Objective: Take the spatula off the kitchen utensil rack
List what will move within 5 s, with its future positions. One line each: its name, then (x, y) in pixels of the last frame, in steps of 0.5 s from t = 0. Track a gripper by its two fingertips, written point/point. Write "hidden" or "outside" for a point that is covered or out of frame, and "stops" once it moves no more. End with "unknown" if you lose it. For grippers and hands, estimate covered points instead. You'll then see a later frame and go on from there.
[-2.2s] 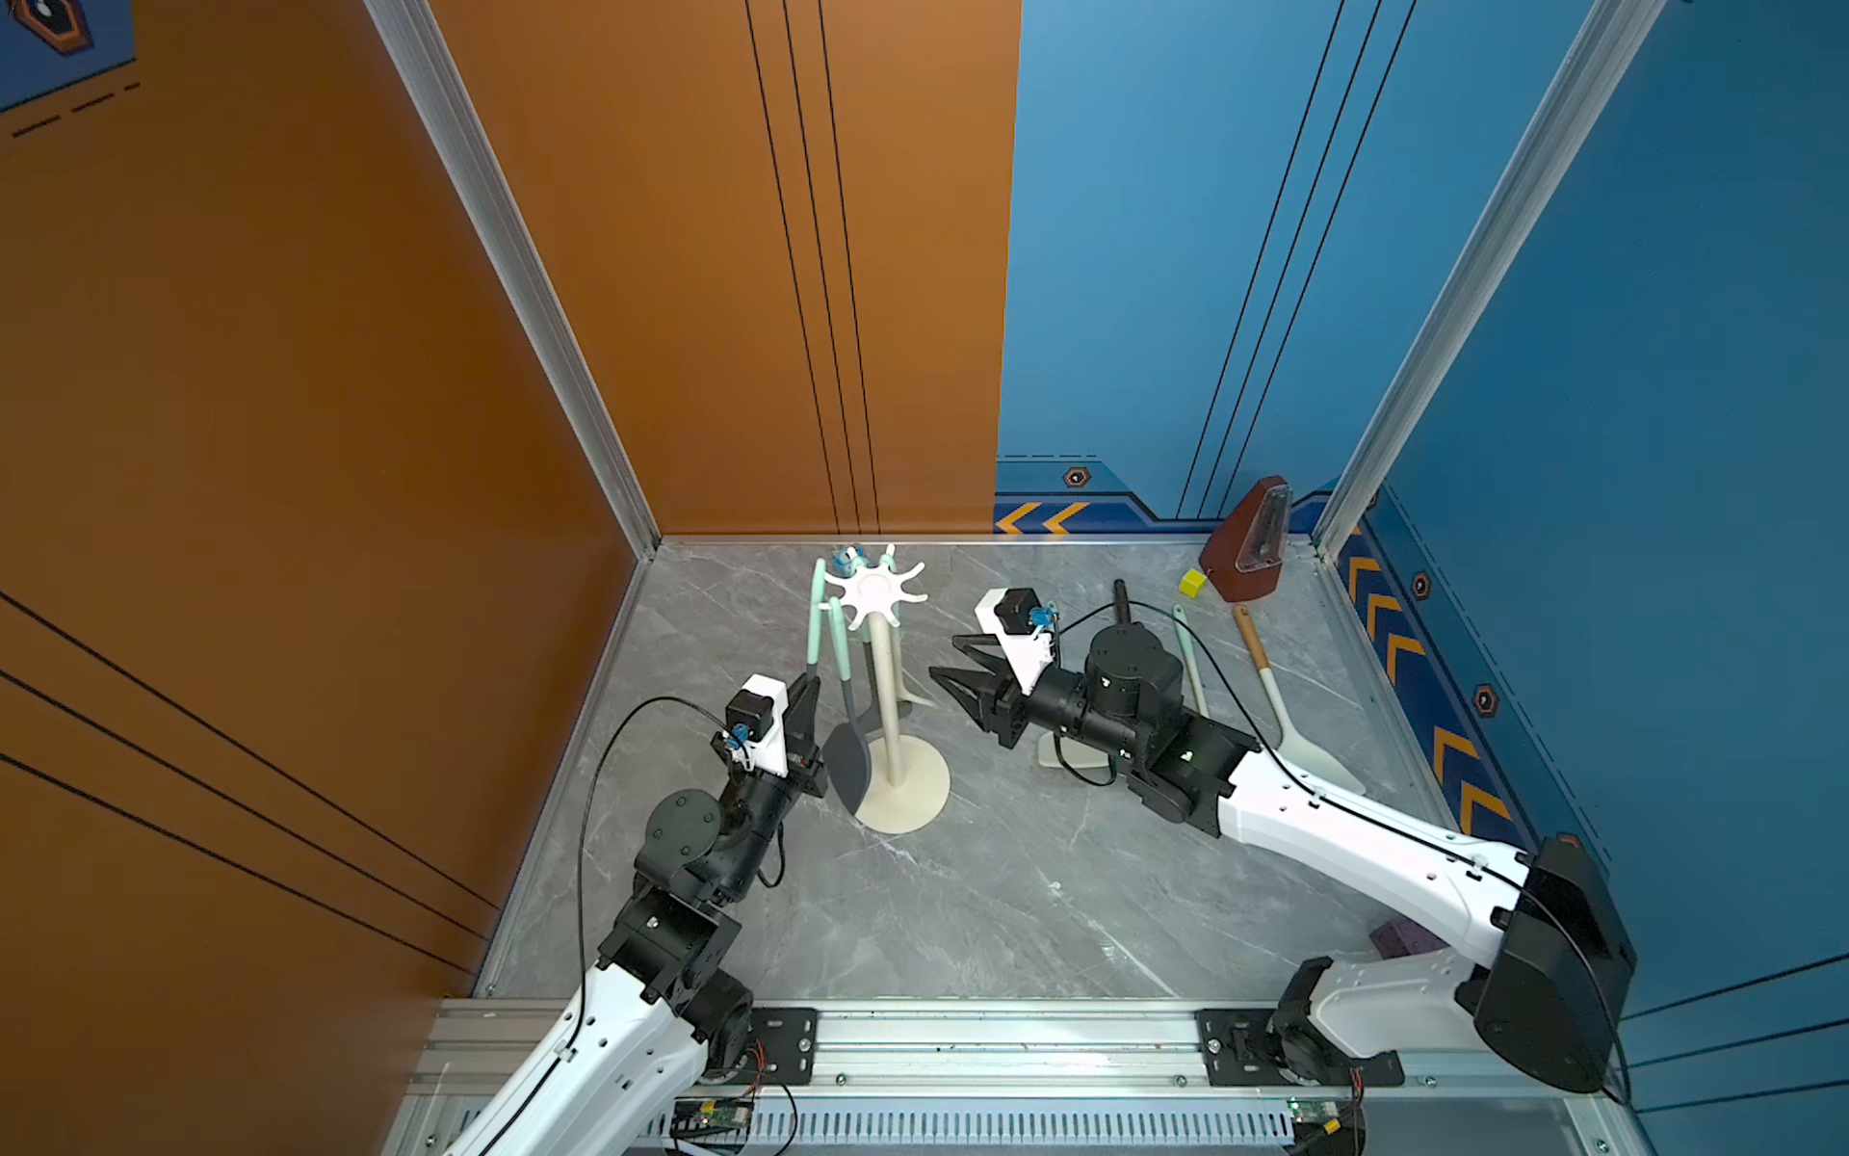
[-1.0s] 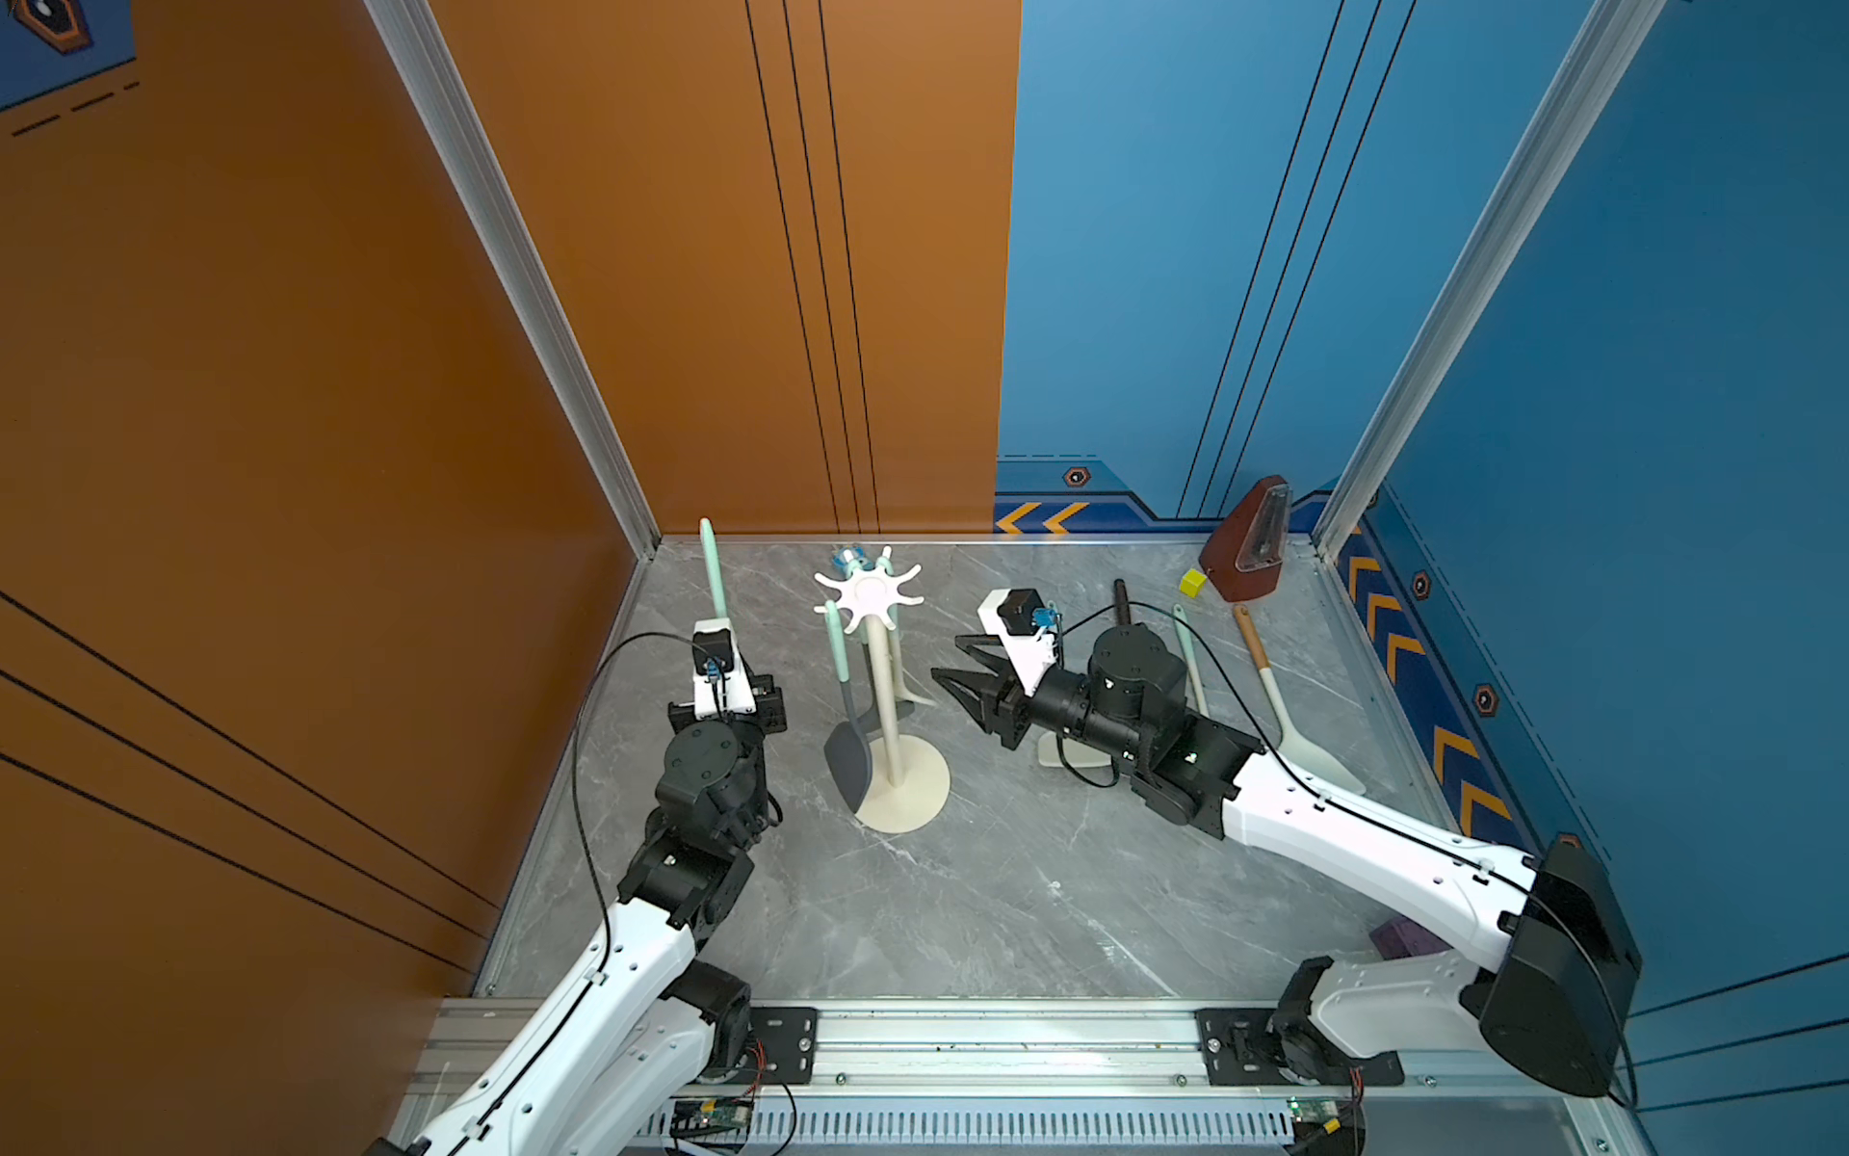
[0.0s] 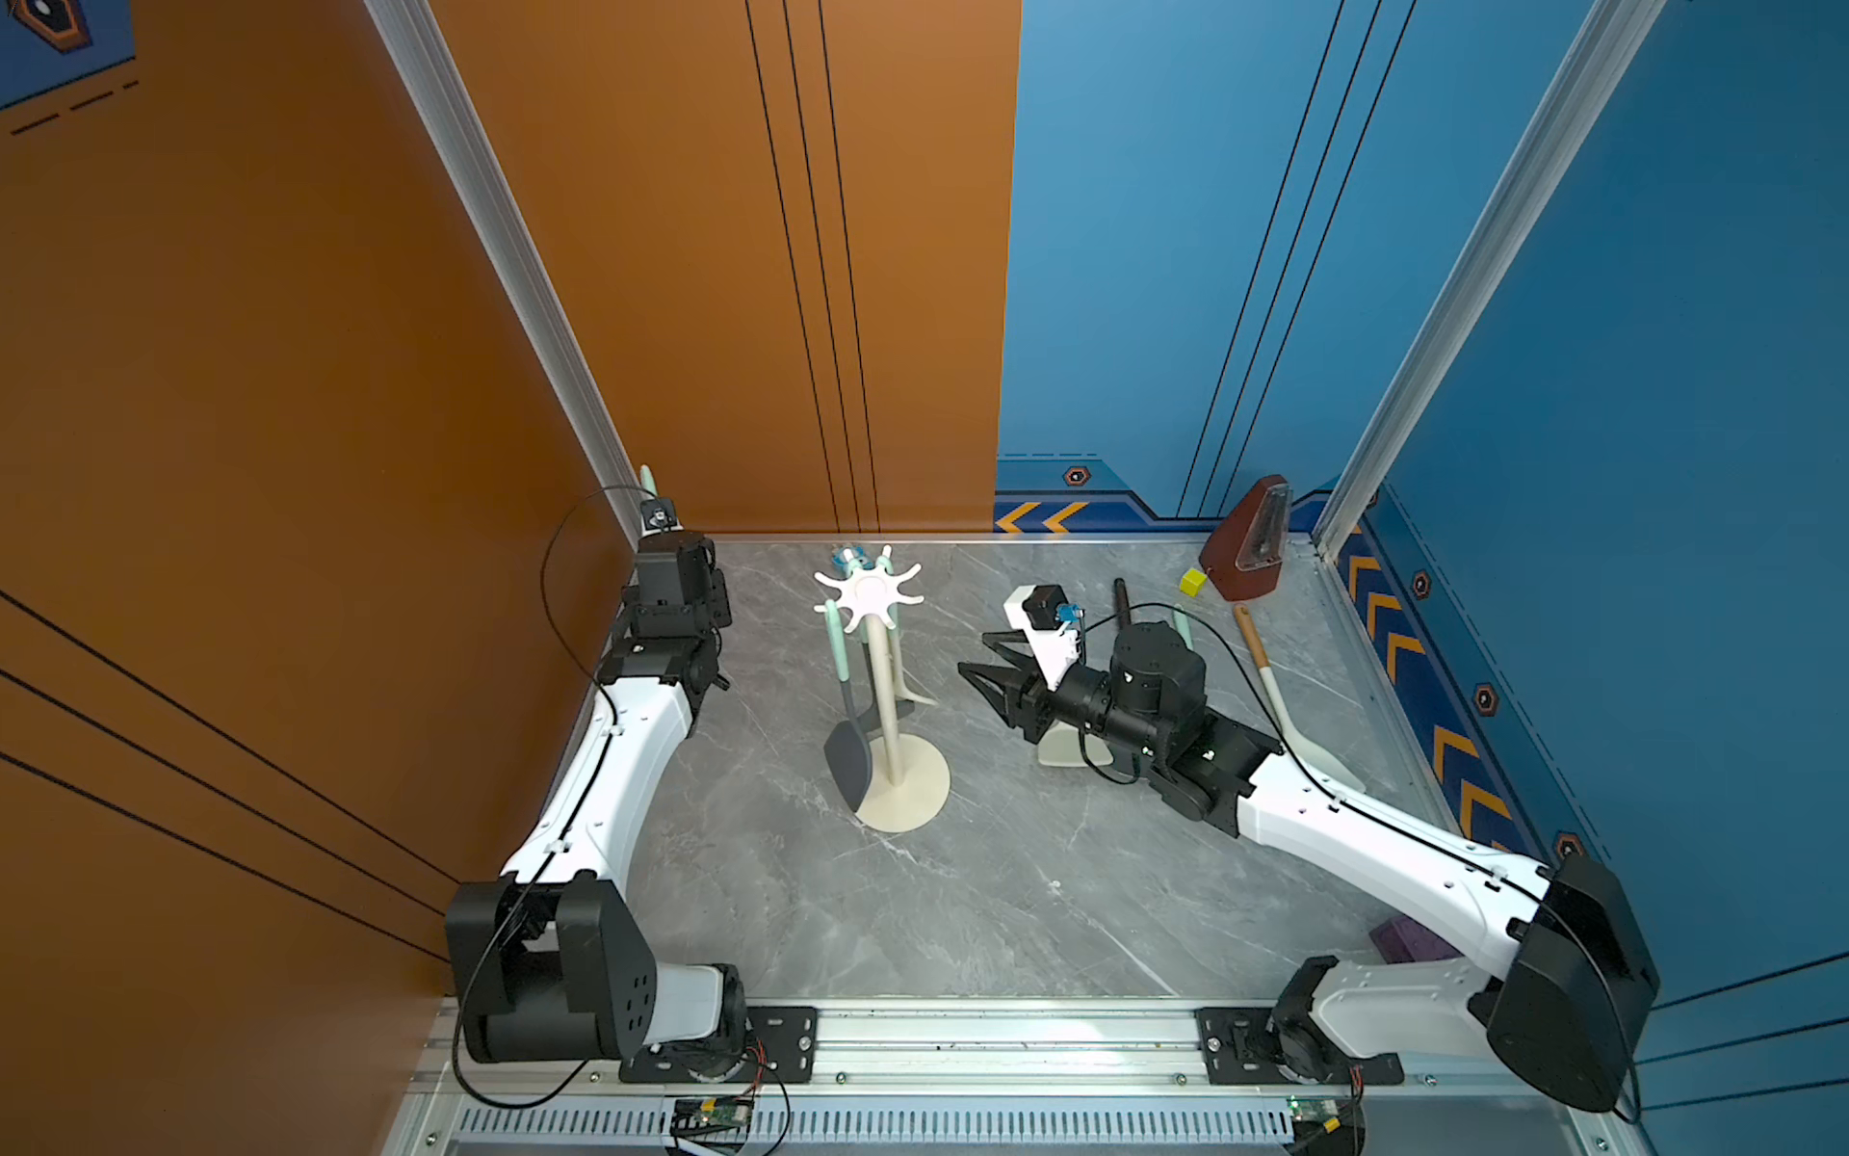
grey turner with mint handle: (673, 618) (682, 639) hidden hidden hidden hidden hidden (690, 696) stops
robot's left gripper: (666, 581)/(672, 580) (680, 604)/(687, 603) (683, 621)/(689, 622) (680, 635)/(685, 636) (687, 657)/(693, 658) (689, 666)/(694, 667) (686, 666)/(698, 668) (692, 657)/(714, 660) (738, 639)/(772, 632) (750, 665)/(792, 655) (776, 674)/(816, 672)
robot's right gripper: (960, 667)/(983, 641) (965, 680)/(986, 654) (963, 683)/(986, 657) (962, 684)/(984, 659) (959, 688)/(981, 663) (957, 690)/(979, 666) (959, 689)/(981, 665) (961, 695)/(982, 670) (940, 719)/(964, 681) (893, 700)/(914, 661) (870, 696)/(888, 664)

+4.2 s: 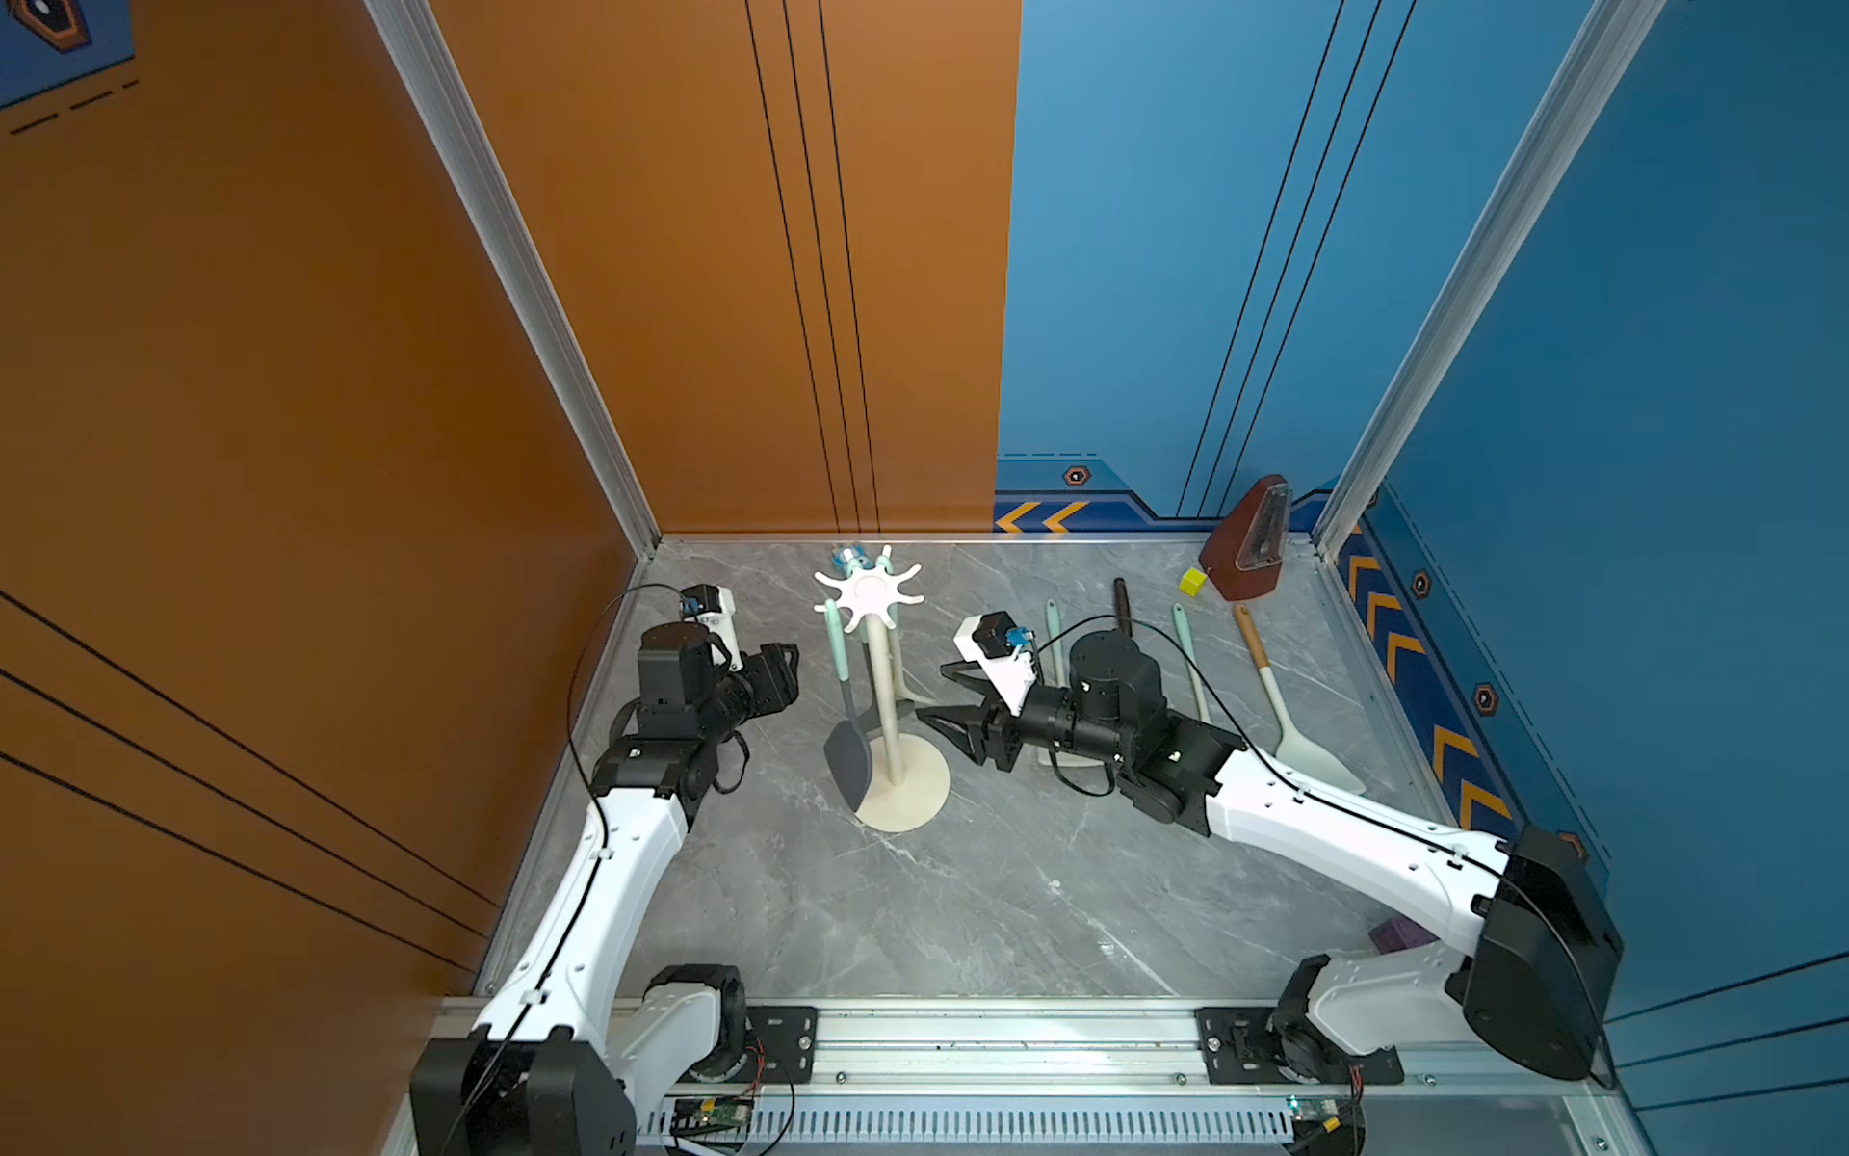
grey spatula with mint handle: (846, 714) (848, 712) (849, 710) (849, 708) (849, 710) (849, 711) (851, 711) (847, 709) (832, 704) (819, 699) (802, 692)
robot's left gripper: (751, 662)/(794, 651) (756, 672)/(797, 663) (794, 680)/(834, 685) (818, 686)/(861, 706) (812, 673)/(859, 692) (830, 656)/(869, 676) (855, 665)/(864, 671) (857, 664)/(864, 668) (835, 659)/(843, 662) (822, 653)/(830, 657) (806, 655)/(814, 657)
robot's right gripper: (919, 714)/(941, 674) (879, 695)/(899, 660) (867, 687)/(883, 661) (869, 680)/(876, 667) (869, 682)/(876, 669) (869, 683)/(876, 670) (870, 684)/(877, 670) stops

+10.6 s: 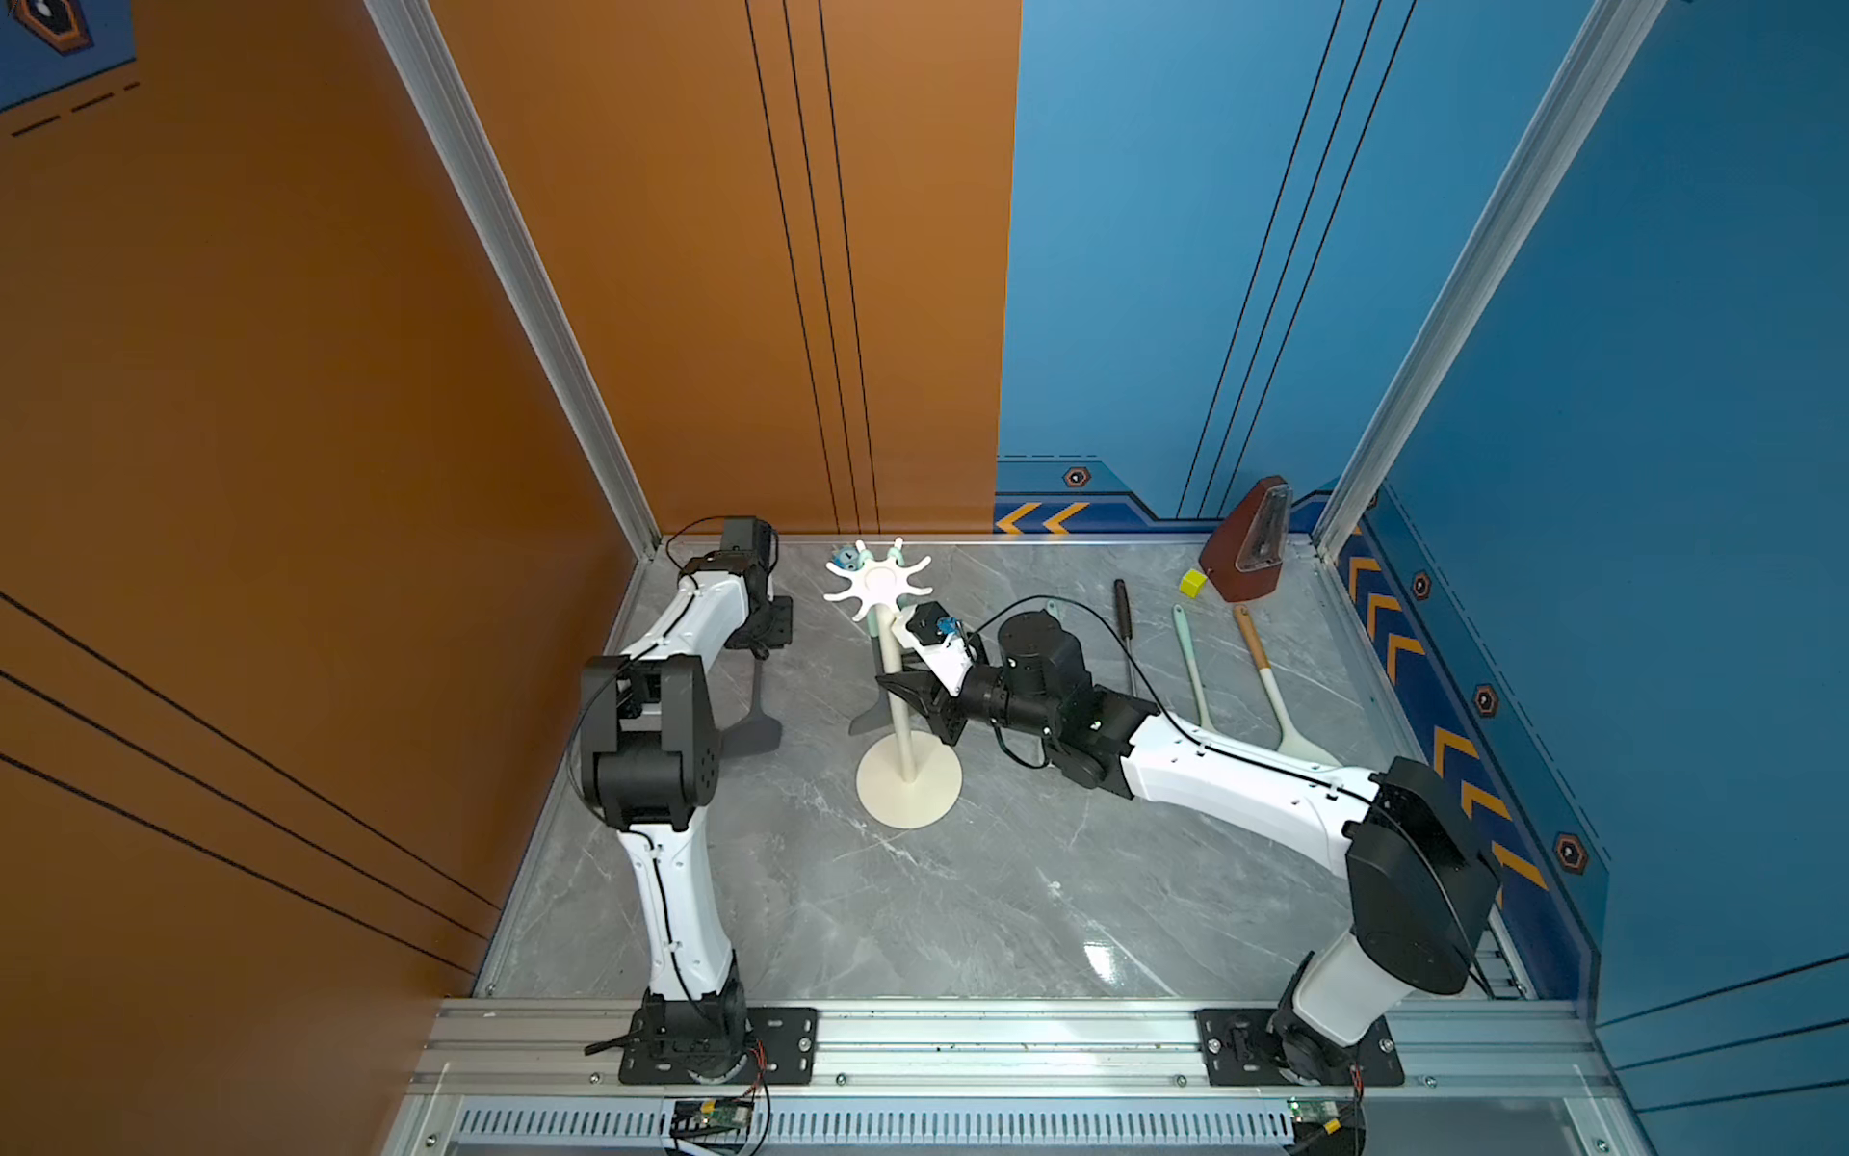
grey spatula with mint handle: (873, 647) (889, 657) (906, 667) (919, 675) (924, 680) (924, 682) (927, 679) (919, 665) (898, 653) (864, 642) (848, 624)
cream spatula with mint handle: (910, 636) (928, 646) (946, 656) (960, 665) stops
cream utensil rack: (893, 685) (912, 696) (931, 707) (944, 716) stops
robot's left gripper: (750, 636)/(773, 636) (781, 631)/(815, 625) (839, 640)/(878, 651) (871, 668)/(911, 695) (902, 672)/(936, 703) (913, 662)/(942, 692) (938, 661)/(954, 677) (933, 645)/(939, 649) (910, 629)/(916, 633) (867, 615)/(874, 617) (837, 588)/(844, 588)
robot's right gripper: (881, 678)/(888, 665) (894, 685)/(901, 672) (918, 707)/(925, 693) (930, 716)/(937, 701) stops

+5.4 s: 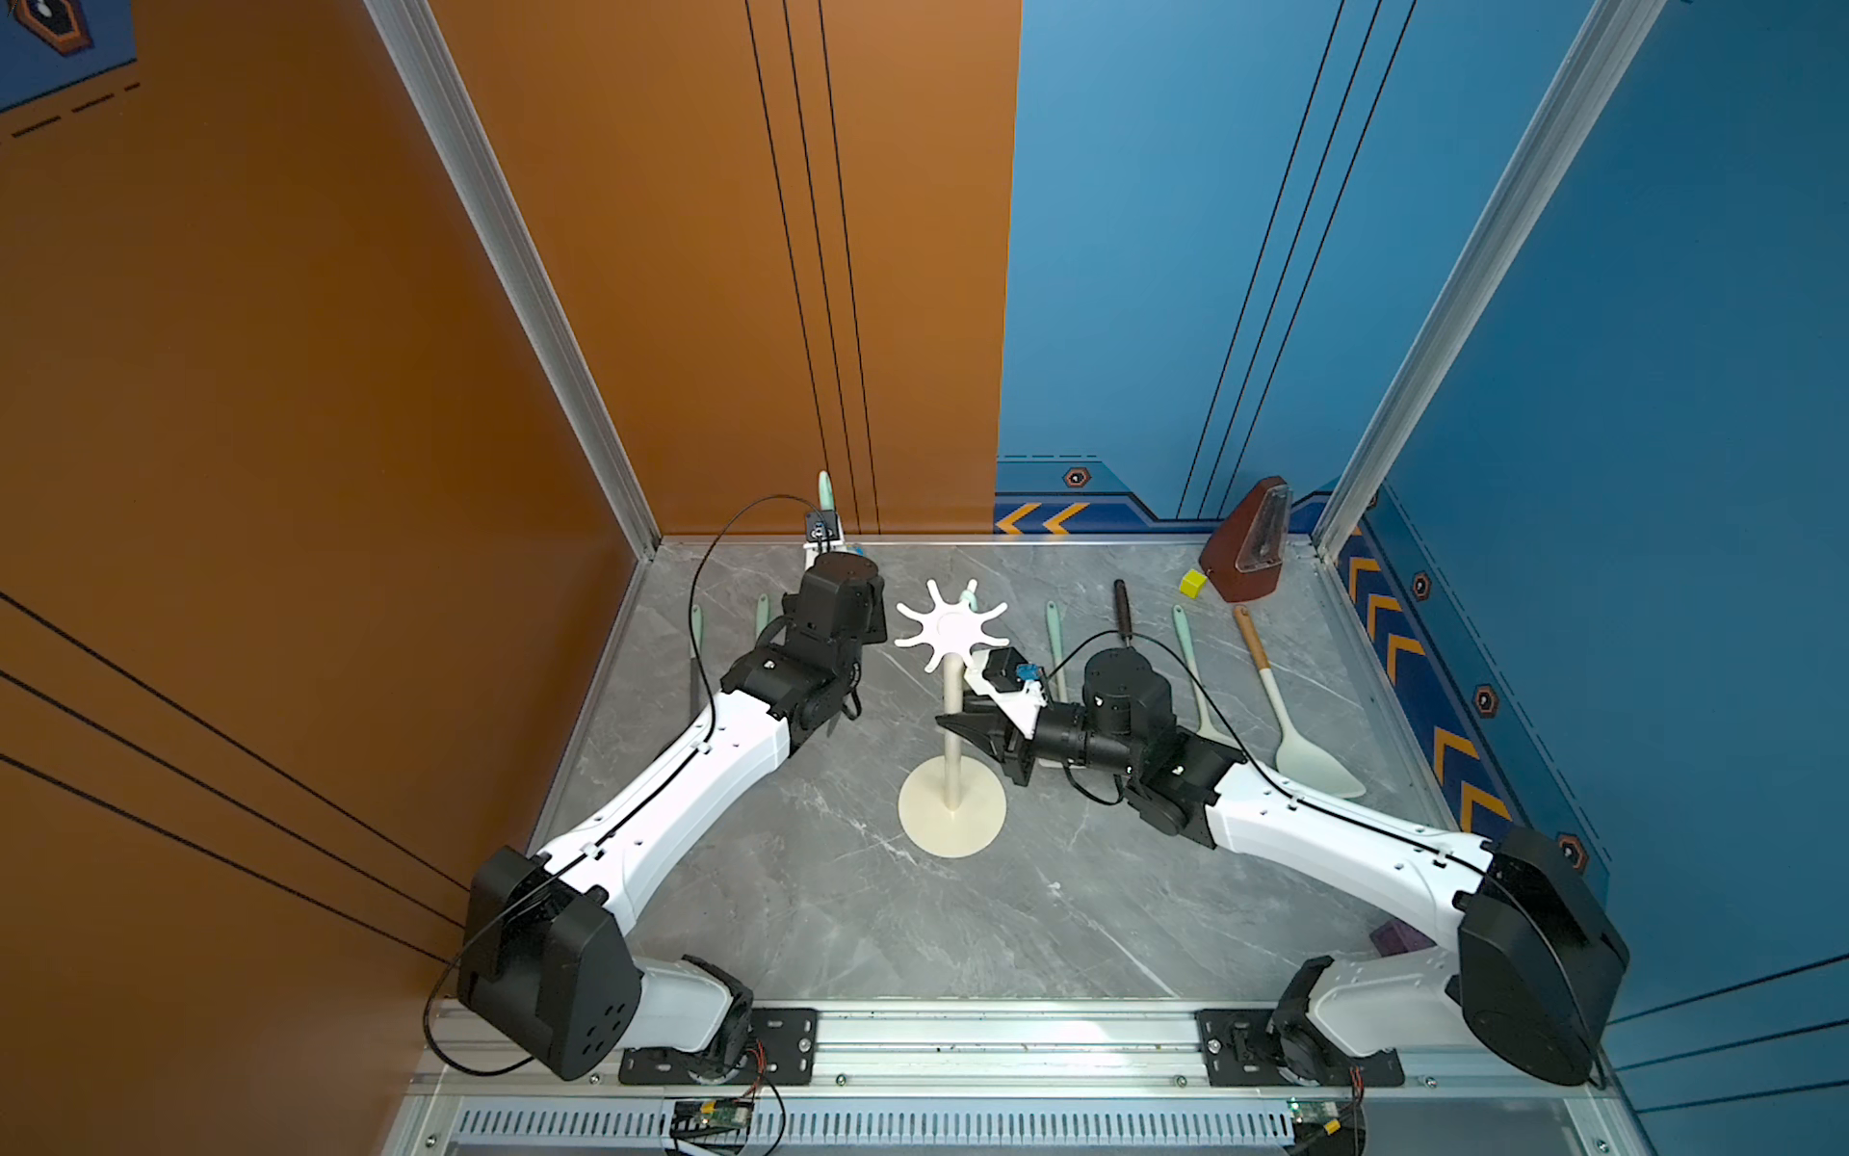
grey spatula with mint handle: (835, 610) (832, 627) (831, 633) (830, 639) (828, 655) (828, 675) (840, 686) stops
robot's left gripper: (836, 580)/(843, 580) (826, 601)/(832, 600) (818, 609)/(824, 608) (822, 605)/(827, 605) (814, 626)/(819, 627) (817, 653)/(823, 654) (823, 663)/(834, 665) (835, 668)/(843, 669) (834, 665)/(842, 667) (820, 620)/(863, 623) (802, 682)/(854, 674)
robot's right gripper: (940, 718)/(946, 703) (937, 716)/(943, 701) (936, 716)/(942, 701) (936, 715)/(942, 700) (934, 713)/(940, 698) (934, 713)/(940, 698) (934, 713)/(940, 698) (936, 713)/(942, 698) (937, 713)/(943, 698) (937, 713)/(943, 698) (955, 760)/(969, 727)

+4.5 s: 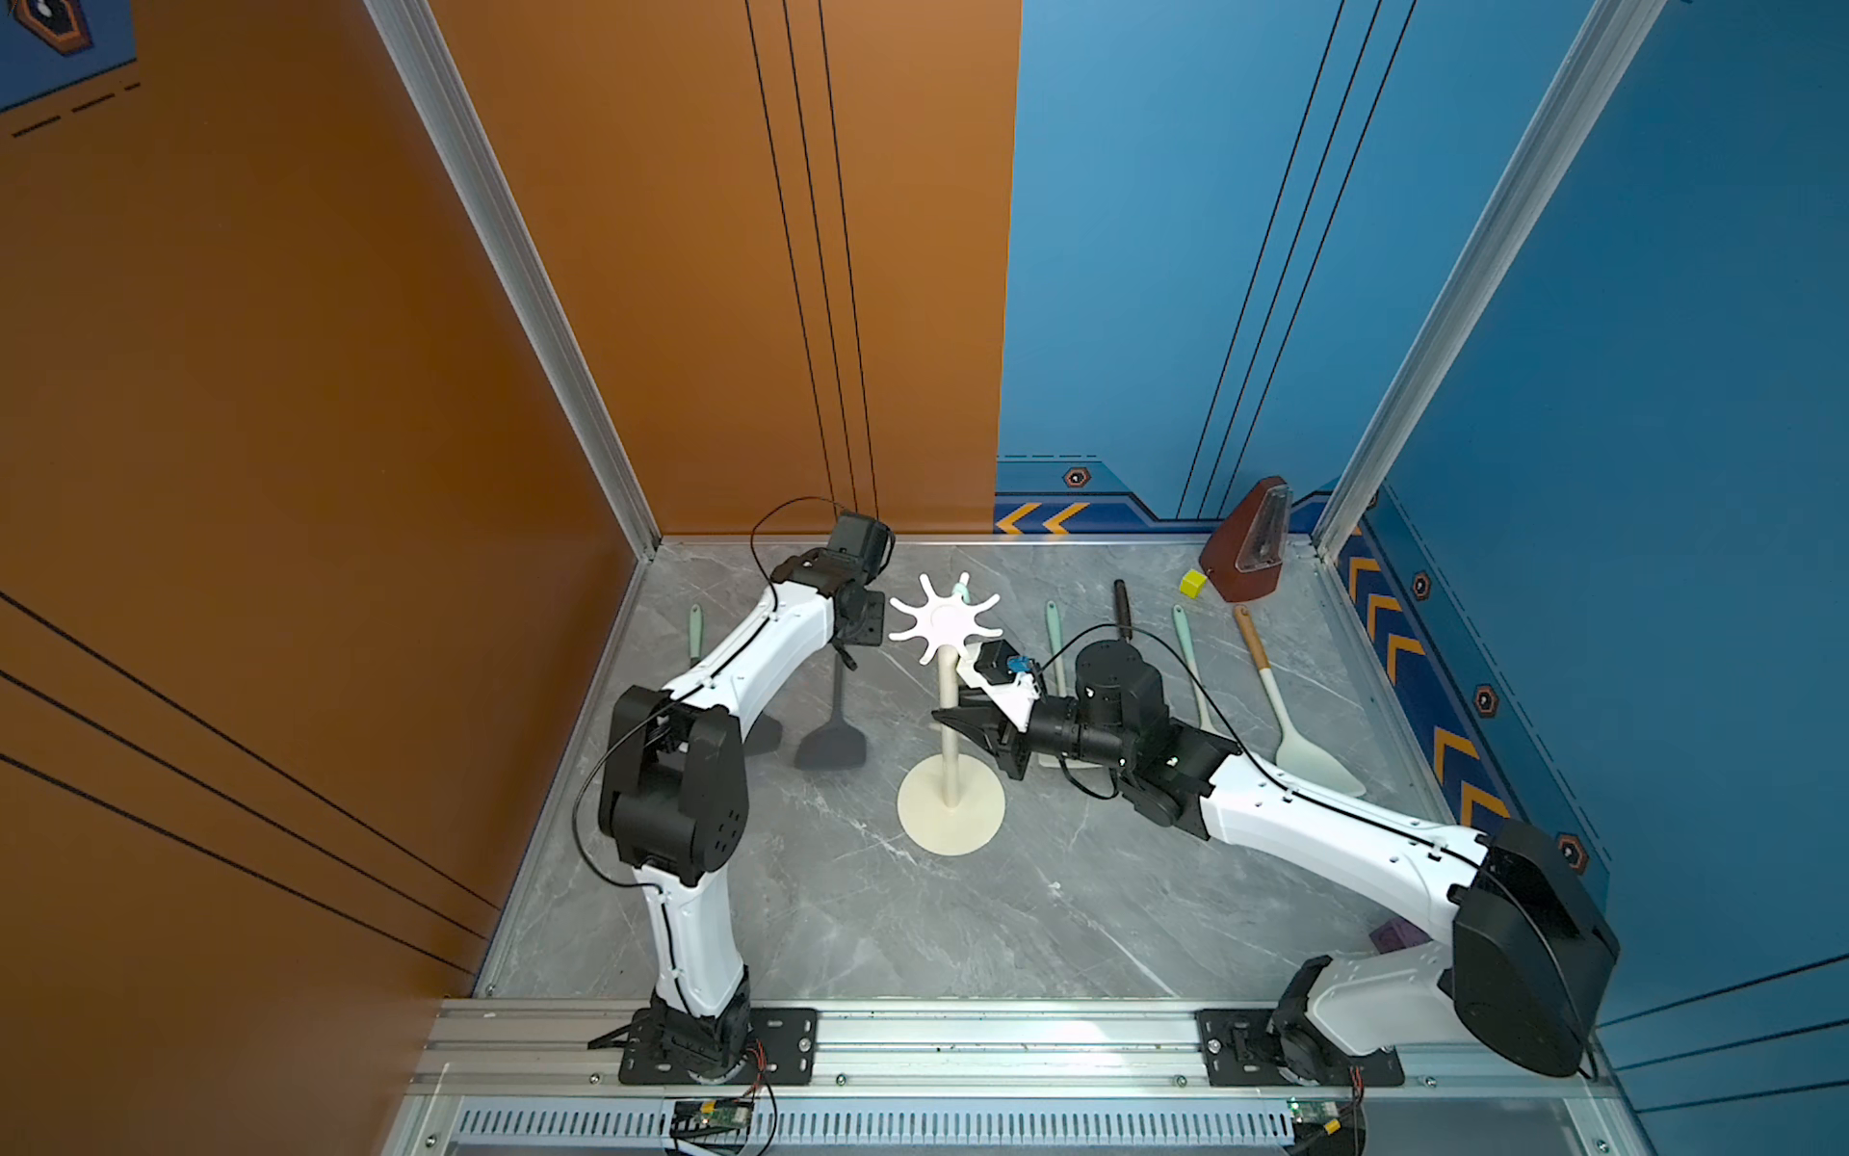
cream spatula with mint handle: (965, 665) (965, 665) (965, 665) (965, 665) (968, 660) (977, 649) (985, 637) (999, 610) (1010, 589) (1006, 606) (993, 622)
robot's left gripper: (820, 620)/(863, 623) (802, 682)/(854, 674) (868, 696)/(914, 723) (927, 707)/(965, 748) (947, 693)/(973, 721) (953, 691)/(970, 709) (955, 690)/(966, 701) (953, 690)/(964, 701) (947, 696)/(958, 707) stops
robot's right gripper: (937, 713)/(943, 698) (955, 760)/(969, 727) (1013, 738)/(1031, 703) (996, 688)/(1015, 659) (967, 669)/(981, 642) (951, 659)/(955, 650) (960, 643)/(963, 636) (994, 606)/(999, 600) (999, 551)/(1006, 549) (1003, 564)/(1011, 564) (985, 576)/(992, 576)

